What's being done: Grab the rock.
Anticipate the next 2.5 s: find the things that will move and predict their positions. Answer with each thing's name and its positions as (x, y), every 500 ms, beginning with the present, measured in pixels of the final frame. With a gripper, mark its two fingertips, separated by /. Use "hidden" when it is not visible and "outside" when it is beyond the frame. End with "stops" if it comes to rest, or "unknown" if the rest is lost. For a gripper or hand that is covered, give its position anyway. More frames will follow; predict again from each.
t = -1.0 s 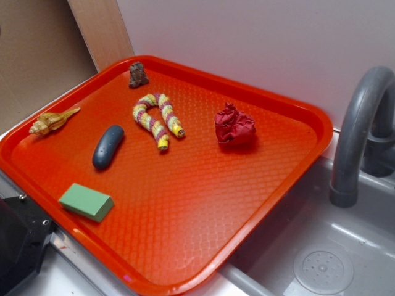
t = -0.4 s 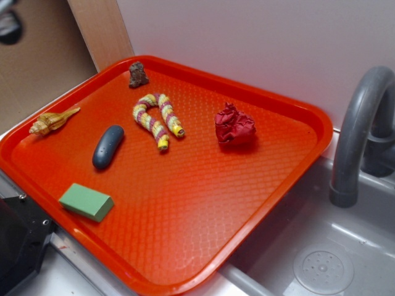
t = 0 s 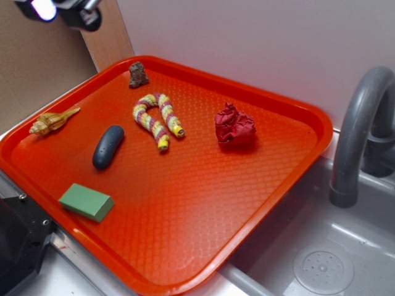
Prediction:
small brown rock: (138, 75) (138, 75) (138, 75) (137, 75) (135, 76) (120, 68)
robot's right gripper: (49, 19)/(85, 25) (87, 30)/(125, 33) (104, 54)/(139, 58) (118, 69)/(149, 72) (123, 75)/(145, 76) (111, 55)/(133, 63)

